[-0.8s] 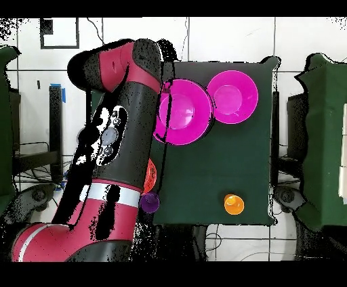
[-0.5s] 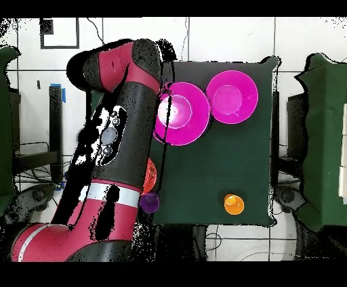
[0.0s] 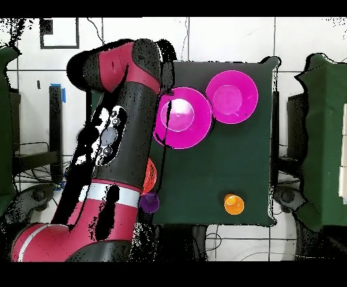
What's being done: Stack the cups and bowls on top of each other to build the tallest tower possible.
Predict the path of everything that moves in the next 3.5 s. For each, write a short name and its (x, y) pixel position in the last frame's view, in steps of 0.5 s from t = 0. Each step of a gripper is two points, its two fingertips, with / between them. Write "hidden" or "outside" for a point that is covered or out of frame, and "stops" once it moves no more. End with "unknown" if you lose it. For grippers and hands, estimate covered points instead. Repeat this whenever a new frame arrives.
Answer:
gripper: (163, 85)/(172, 91) (163, 83)/(172, 89) (163, 82)/(171, 89) (160, 77)/(169, 84) (153, 59)/(163, 66) (146, 48)/(156, 55) (140, 49)/(149, 55) (131, 57)/(141, 64)

